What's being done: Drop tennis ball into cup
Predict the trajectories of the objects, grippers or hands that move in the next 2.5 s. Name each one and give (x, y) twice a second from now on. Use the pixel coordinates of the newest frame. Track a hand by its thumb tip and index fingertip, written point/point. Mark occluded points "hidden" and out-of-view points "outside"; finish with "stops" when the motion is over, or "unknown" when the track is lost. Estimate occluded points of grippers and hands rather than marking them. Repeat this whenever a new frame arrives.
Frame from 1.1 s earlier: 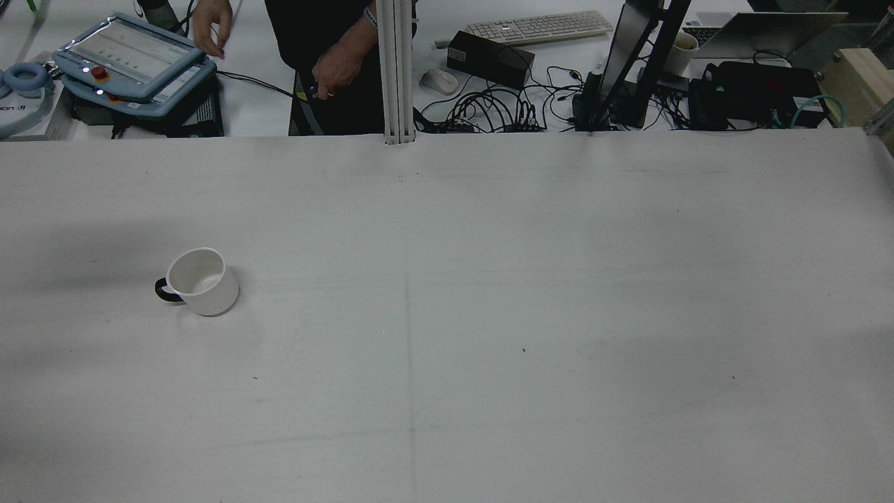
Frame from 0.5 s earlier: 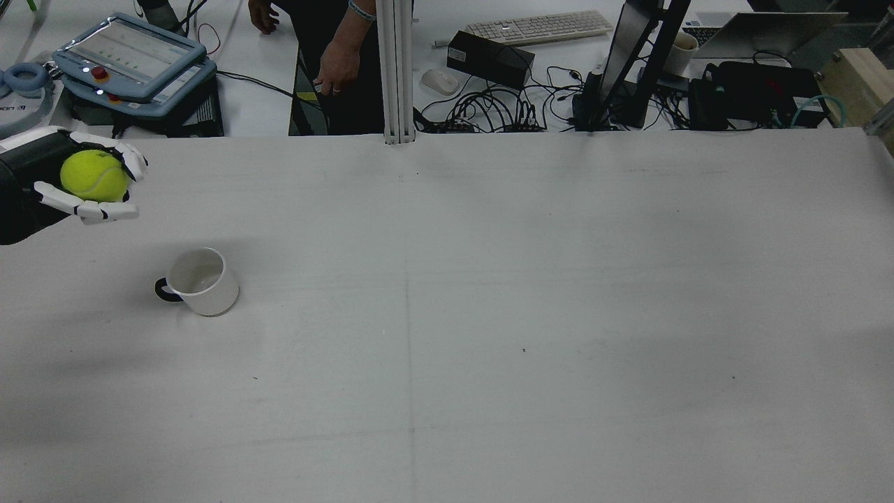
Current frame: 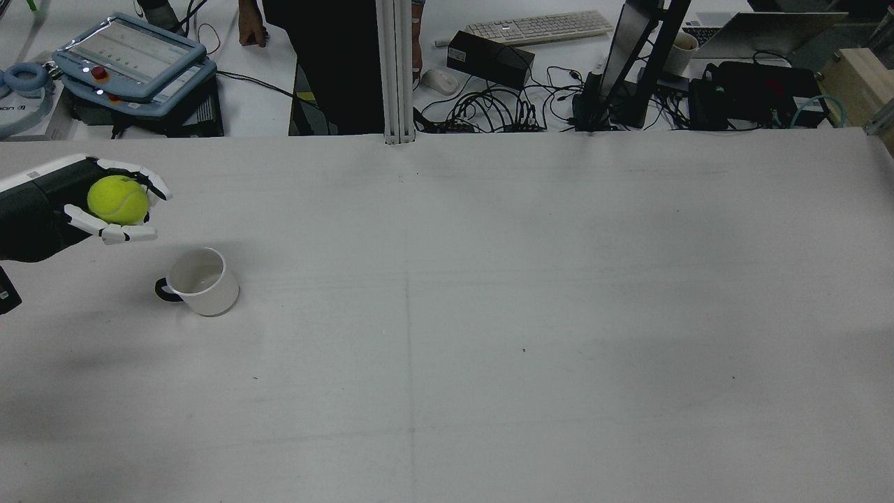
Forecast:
yellow tennis ball: (117, 200) (150, 227) (174, 247) (197, 266) (201, 273) (203, 279)
robot hand: (156, 232)/(169, 197) (185, 259)/(199, 224) (170, 249)/(190, 192) (154, 239)/(180, 160) (95, 172)/(101, 99) (30, 97)/(12, 35)
human hand on the right: (418, 75)/(413, 87) (363, 71)/(373, 81) stops

